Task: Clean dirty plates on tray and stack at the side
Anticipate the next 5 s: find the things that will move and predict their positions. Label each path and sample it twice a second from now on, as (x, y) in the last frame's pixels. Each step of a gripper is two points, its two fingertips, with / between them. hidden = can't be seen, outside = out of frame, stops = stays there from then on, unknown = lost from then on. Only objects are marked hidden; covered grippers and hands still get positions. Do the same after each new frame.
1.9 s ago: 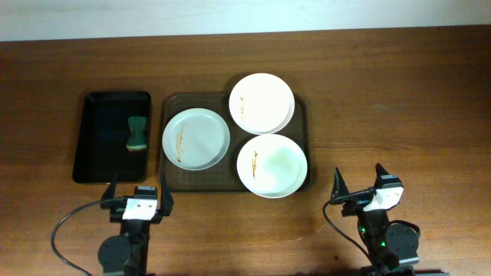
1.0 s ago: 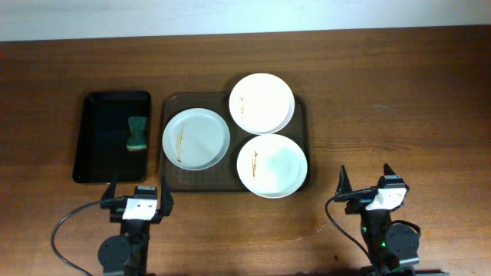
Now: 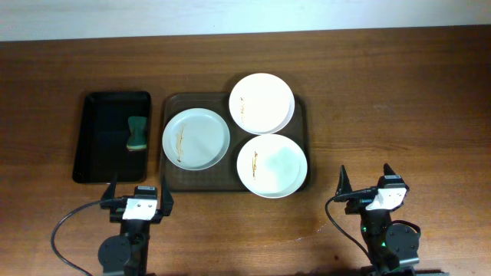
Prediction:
green and yellow sponge: (137, 133) (137, 133) (137, 133) (137, 133) (137, 133) (137, 133) (137, 133) (137, 133) (137, 134) (150, 124) (173, 123)
robot's left gripper: (118, 173)/(162, 176) (118, 172)/(162, 175) (121, 163)/(167, 169) (118, 93)/(163, 104) (152, 108)/(183, 117) (103, 123)/(137, 109) (98, 127)/(131, 117) (117, 126)/(143, 119) (130, 138)/(145, 133) (129, 111)/(129, 111) (170, 117)/(170, 117)
robot's right gripper: (343, 167)/(383, 165) (343, 167)/(383, 165) (358, 160)/(403, 157) (369, 131)/(420, 127) (310, 90)/(347, 84) (239, 111)/(264, 113) (220, 132)/(235, 133) (221, 142)/(221, 142) (222, 141)/(222, 141) (221, 139)/(221, 139) (237, 137)/(237, 137)

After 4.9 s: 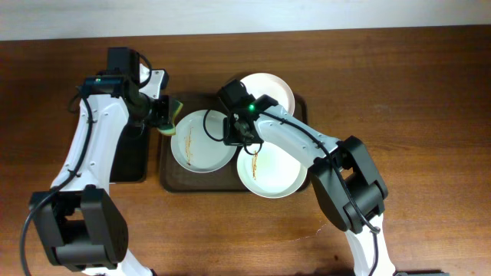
green and yellow sponge: (170, 117) (184, 148) (196, 144) (191, 143) (179, 149) (164, 140) (147, 122) (137, 112) (142, 111) (156, 109) (191, 124)
light blue plate: (204, 141) (203, 145) (206, 137) (200, 138) (196, 146) (208, 142) (228, 132) (234, 115) (223, 103) (217, 113) (213, 121)
pinkish white plate: (262, 103) (262, 103) (271, 103) (275, 103) stops
robot's left gripper: (169, 117)/(169, 117) (192, 143)/(192, 143) (198, 136)/(198, 136) (188, 137)/(188, 137) (183, 133)/(183, 133) (197, 133)/(197, 133) (146, 109)/(146, 109) (137, 110)/(137, 110) (135, 110)/(135, 110) (141, 107)/(141, 107) (194, 114)/(194, 114)
robot's right gripper: (236, 139)/(237, 139) (236, 136)/(237, 136) (241, 133)/(241, 133) (230, 138)/(230, 138) (229, 139)/(229, 139) (232, 139)/(232, 139) (241, 133)/(241, 133) (244, 108)/(244, 108) (245, 106)/(245, 106) (254, 91)/(254, 91) (243, 125)/(244, 125)

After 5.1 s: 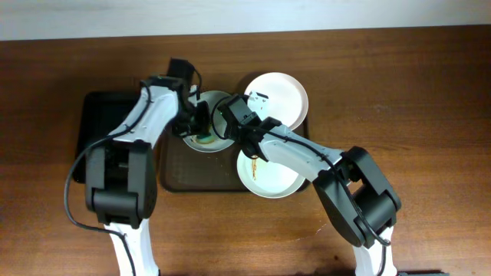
green and yellow sponge: (204, 133) (197, 111) (166, 102) (134, 103) (134, 103) (134, 103) (134, 103) (134, 103) (134, 103) (134, 103) (140, 107)
light blue plate: (212, 122) (207, 124) (208, 131) (213, 134) (216, 125) (218, 106) (314, 105) (378, 122) (378, 128) stops
pale green plate: (272, 166) (272, 166) (273, 166) (278, 168) (278, 168) (278, 168) (278, 168) (278, 168) (265, 172) (236, 169) (203, 153)
robot's left gripper: (204, 129)/(204, 129) (184, 115)/(184, 115) (154, 96)/(154, 96) (135, 98)/(135, 98) stops
robot's right gripper: (243, 126)/(243, 126) (239, 131)/(239, 131) (238, 125)/(238, 125) (243, 126)/(257, 125) (236, 136)/(236, 136) (232, 93)/(232, 93) (350, 85)/(350, 85) (393, 129)/(416, 139) (305, 171)/(319, 173) (252, 150)/(253, 150) (229, 151)/(235, 152)

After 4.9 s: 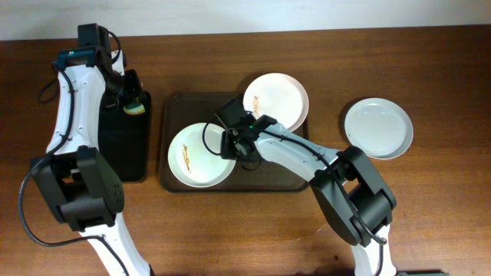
green and yellow sponge: (134, 103) (165, 122) (195, 141) (187, 146) (181, 148) (187, 141) (205, 145) (189, 128) (173, 111) (163, 101) (163, 101)
pale green plate: (202, 155) (206, 147) (209, 139) (206, 146) (204, 150) (204, 141) (212, 140) (223, 128) (234, 116) (238, 104) (279, 98)
robot's left gripper: (134, 99)/(135, 99) (193, 130)/(193, 130) (198, 137)/(198, 137) (219, 135)/(219, 135) (188, 153)/(188, 153) (171, 142)/(171, 142) (196, 143)/(196, 143) (167, 92)/(167, 92) (163, 93)/(163, 93) stops
robot's right gripper: (227, 151)/(239, 152) (241, 148)/(242, 148) (241, 148)/(241, 148) (241, 148)/(242, 148) (238, 150)/(239, 150) (232, 149)/(232, 149) (240, 147)/(241, 147) (238, 147)/(242, 148) (256, 125)/(256, 125) (262, 102)/(262, 102) (275, 115)/(276, 115)

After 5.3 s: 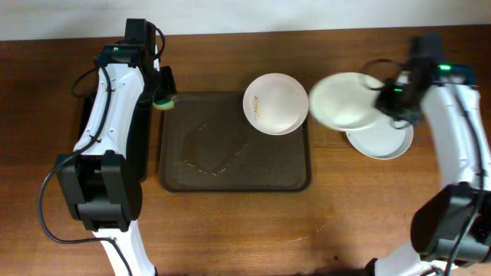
green and yellow sponge: (163, 101) (164, 103) (164, 103) (164, 103) (164, 103) (171, 107) (197, 126) (201, 139) (215, 137) (212, 127) (206, 121)
pale green plate: (348, 101) (379, 126) stops
pinkish white plate: (275, 103) (275, 103) (265, 115) (241, 136) (226, 135) (215, 133) stops
robot's left gripper: (163, 93)/(163, 93) (164, 96)/(164, 96) (164, 96)/(164, 96) (164, 96)/(164, 96) (164, 96)/(164, 96) (164, 96)/(164, 96) (202, 118)/(202, 118) (207, 117)/(207, 117) (212, 143)/(212, 143) (186, 134)/(186, 134) (209, 119)/(209, 119)
robot's right gripper: (376, 109)/(376, 109) (380, 128)/(391, 134) (298, 128)/(300, 129) (265, 151)/(268, 152) (261, 141)/(261, 141) (242, 129)/(251, 131) (246, 134)/(246, 134) stops

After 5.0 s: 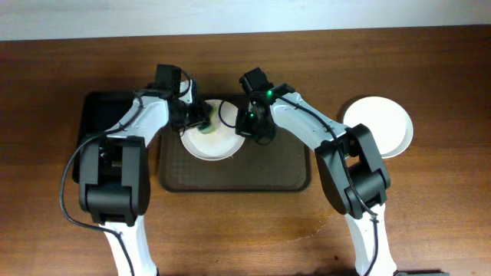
green and yellow sponge: (206, 121) (188, 116) (184, 103) (180, 104) (180, 104) (178, 106) (120, 130) (123, 140) stops
pinkish white plate: (213, 130) (210, 134) (248, 126) (286, 116) (308, 107) (373, 126) stops
robot's left gripper: (209, 119)/(209, 119) (215, 136)/(215, 136) (184, 103)/(184, 103) (182, 103)/(182, 103) (181, 103)/(181, 103) (179, 105)/(179, 105) (117, 119)/(117, 119) (101, 101)/(139, 89) (123, 97)/(163, 90) stops
robot's right gripper: (244, 135)/(244, 135) (243, 136)/(243, 136) (262, 136)/(262, 136) (284, 97)/(284, 97) (342, 108)/(342, 108) (394, 142)/(406, 152) (295, 108)/(325, 113) (319, 98)/(355, 104) (368, 100)/(414, 106) (359, 155)/(401, 156) (347, 166)/(384, 165)

